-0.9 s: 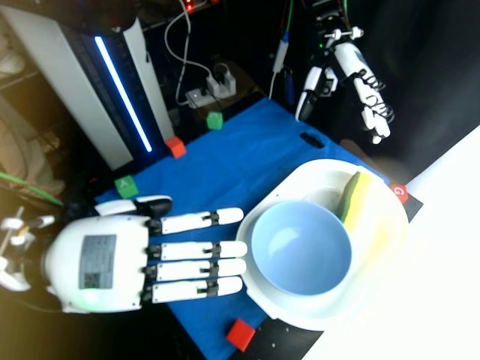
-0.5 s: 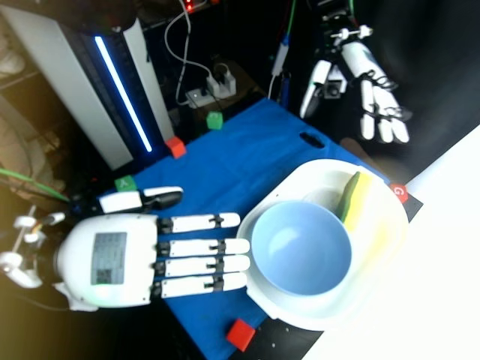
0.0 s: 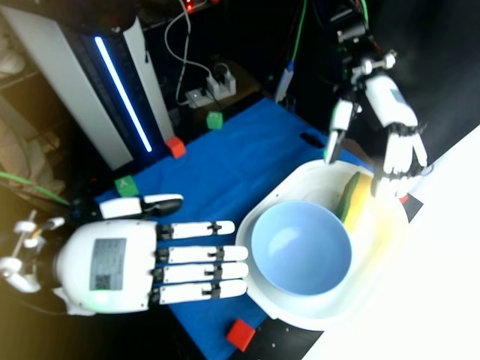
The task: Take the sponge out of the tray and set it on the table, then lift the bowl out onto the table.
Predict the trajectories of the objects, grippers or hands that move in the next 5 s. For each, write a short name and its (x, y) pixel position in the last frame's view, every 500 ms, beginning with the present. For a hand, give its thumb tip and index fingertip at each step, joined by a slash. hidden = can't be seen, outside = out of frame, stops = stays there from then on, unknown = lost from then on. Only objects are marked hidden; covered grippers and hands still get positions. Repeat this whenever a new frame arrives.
yellow and green sponge: (355, 202) (354, 196) (360, 162) (308, 116) (269, 130) (273, 136) (274, 128) stops
left robot hand: (181, 202)/(233, 227) (183, 206)/(232, 228) (185, 208)/(233, 229) (188, 200)/(234, 219) (187, 200)/(232, 220) (187, 200)/(231, 220) (180, 205)/(230, 226) (210, 201)/(277, 199) (230, 205)/(297, 201) (245, 211)/(307, 211) (261, 218)/(317, 222)
right robot hand: (329, 162)/(377, 193) (343, 182)/(373, 194) (349, 146)/(383, 156) (306, 95)/(321, 105) (271, 109)/(281, 125) (276, 120)/(297, 147) (280, 114)/(322, 143) (282, 116)/(327, 145) (280, 116)/(325, 144) (276, 114)/(323, 141) (273, 113)/(321, 138)

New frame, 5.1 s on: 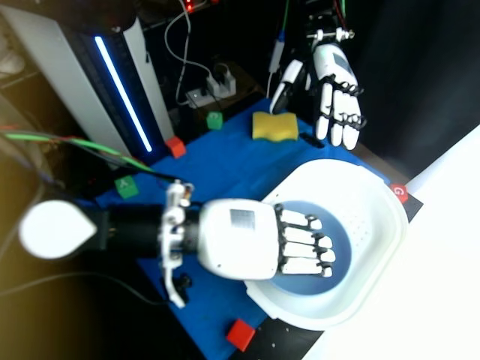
light blue bowl: (301, 247) (308, 252) (315, 257) (304, 266) (293, 275) (284, 260) (277, 229) (269, 198) (242, 148) (236, 158) (233, 140)
white perforated tray: (322, 245) (321, 245) (320, 245) (315, 250) (310, 255) stops
left robot hand: (264, 219)/(319, 224) (265, 226)/(308, 226) (265, 232)/(297, 229) (263, 234)/(294, 230) (260, 236)/(290, 231) (253, 219)/(282, 214) (244, 190)/(271, 186) (235, 161)/(259, 157) (212, 116)/(234, 118) (204, 132)/(225, 137) (192, 121)/(219, 125)
right robot hand: (272, 112)/(320, 138) (271, 114)/(317, 141) (270, 115)/(313, 143) (271, 116)/(314, 144) (272, 116)/(315, 144) (274, 116)/(318, 143) (276, 115)/(322, 140) (277, 114)/(326, 138) (286, 114)/(335, 135) stops

